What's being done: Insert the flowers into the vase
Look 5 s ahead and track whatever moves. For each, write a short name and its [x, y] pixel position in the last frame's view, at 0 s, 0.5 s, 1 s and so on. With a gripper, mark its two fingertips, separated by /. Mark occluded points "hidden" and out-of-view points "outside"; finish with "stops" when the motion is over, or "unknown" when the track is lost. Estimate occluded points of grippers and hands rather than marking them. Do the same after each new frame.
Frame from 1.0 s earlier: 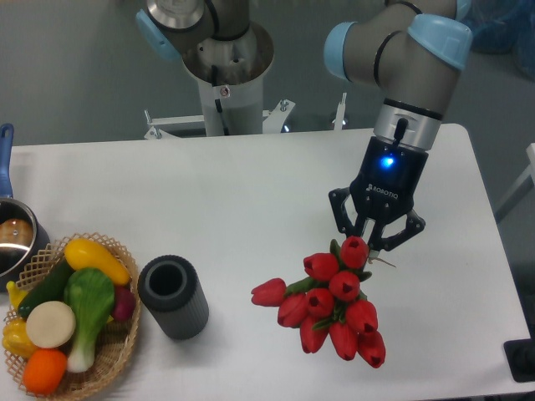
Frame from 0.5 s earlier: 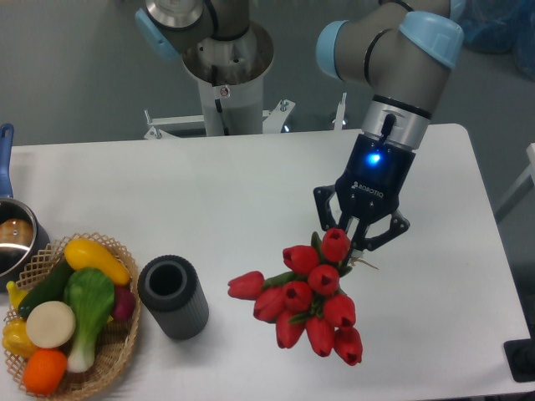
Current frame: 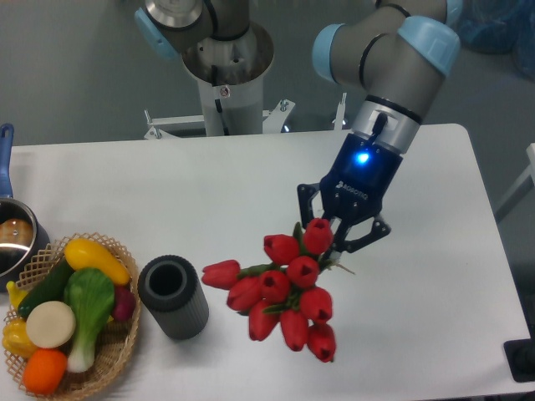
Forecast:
red tulip bouquet: [278, 286] [217, 279] [175, 246] [142, 212] [126, 205] [115, 205] [119, 215] [126, 228] [132, 238] [136, 247] [138, 250]
gripper: [321, 269]/[314, 266] [261, 277]/[255, 272] [215, 258]/[210, 252] [173, 242]/[169, 236] [150, 239]/[146, 233] [142, 240]/[139, 234] [142, 239]/[139, 234] [145, 252]/[142, 247] [154, 269]/[151, 263] [157, 272]/[153, 266] [158, 275]/[155, 269]

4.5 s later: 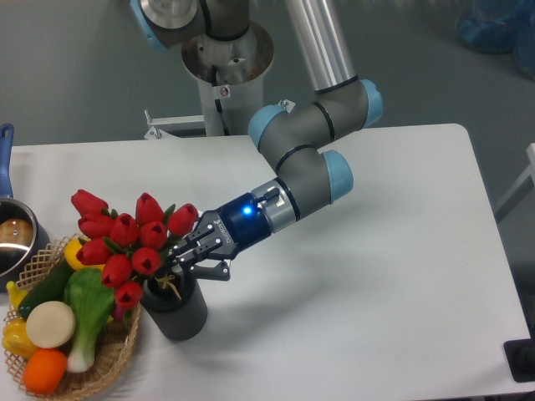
red tulip bouquet: [136, 247] [138, 250] [139, 253] [140, 255] [136, 265] [130, 278] [127, 277] [123, 276] [122, 275] [124, 270] [125, 268]
gripper: [157, 272]/[153, 266] [158, 275]/[155, 269] [161, 278]/[157, 272] [161, 278]/[157, 271] [162, 281]/[158, 272] [165, 284]/[157, 269] [170, 288]/[158, 265] [203, 294]/[177, 250] [250, 286]/[217, 247] [322, 260]/[280, 229] [375, 233]/[325, 211]

